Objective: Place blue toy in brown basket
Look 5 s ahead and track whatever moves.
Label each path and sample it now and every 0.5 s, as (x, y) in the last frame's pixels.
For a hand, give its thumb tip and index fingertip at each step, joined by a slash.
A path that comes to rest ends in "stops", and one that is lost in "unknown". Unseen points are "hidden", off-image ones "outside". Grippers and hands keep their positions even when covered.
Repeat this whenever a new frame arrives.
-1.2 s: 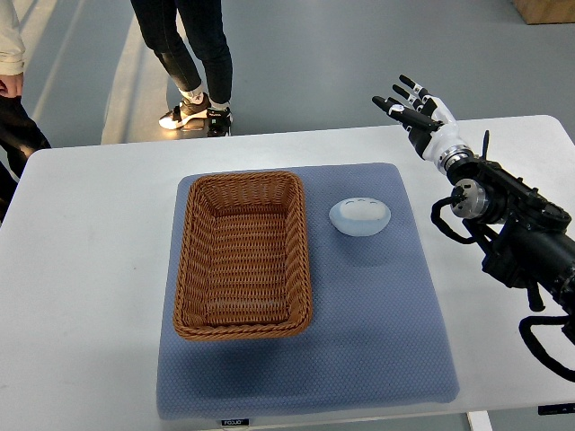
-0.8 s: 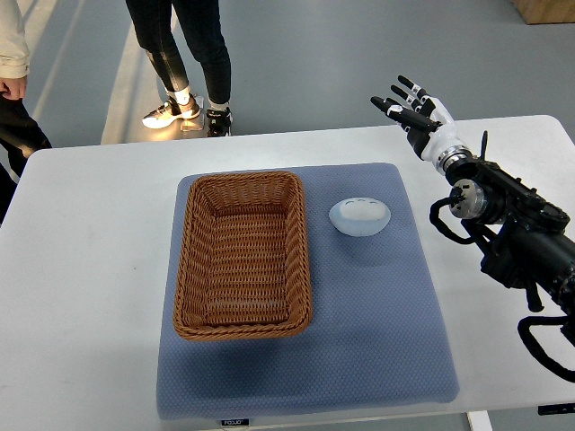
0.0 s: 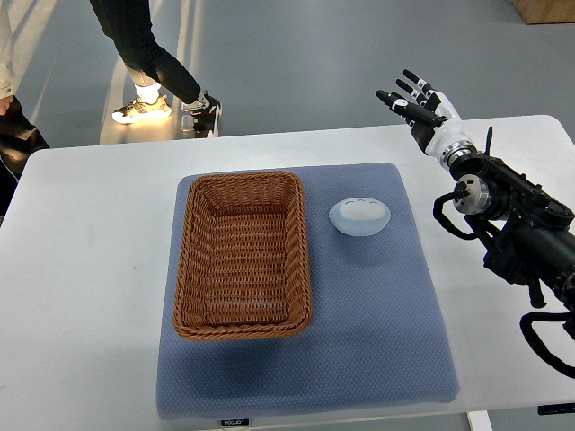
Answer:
light blue plush toy: (360, 216) (360, 216) (360, 216) (360, 216) (360, 216) (360, 216) (360, 216) (361, 217) (364, 221) (362, 194) (321, 161)
five-fingered robot hand: (378, 93)/(405, 72) (404, 78)/(432, 57) (447, 56)/(478, 24) (426, 88)/(430, 39) (406, 135)/(358, 84) (395, 170)/(352, 123) (384, 205)/(346, 161) (373, 233)/(341, 194) (366, 231)/(345, 202) (359, 199)/(344, 175) (319, 165)/(302, 139)

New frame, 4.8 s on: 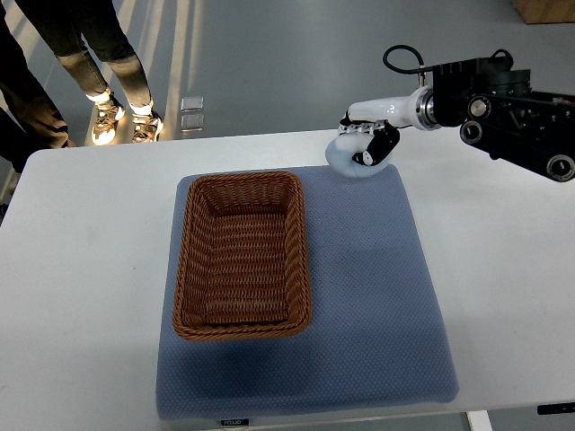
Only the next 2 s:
light blue plush toy: (358, 155) (268, 169) (245, 235) (227, 253) (236, 277)
five-fingered robot hand: (356, 159)/(341, 134) (267, 172)/(249, 147) (243, 240)/(226, 215) (249, 255)/(210, 210) (249, 198)/(211, 143)

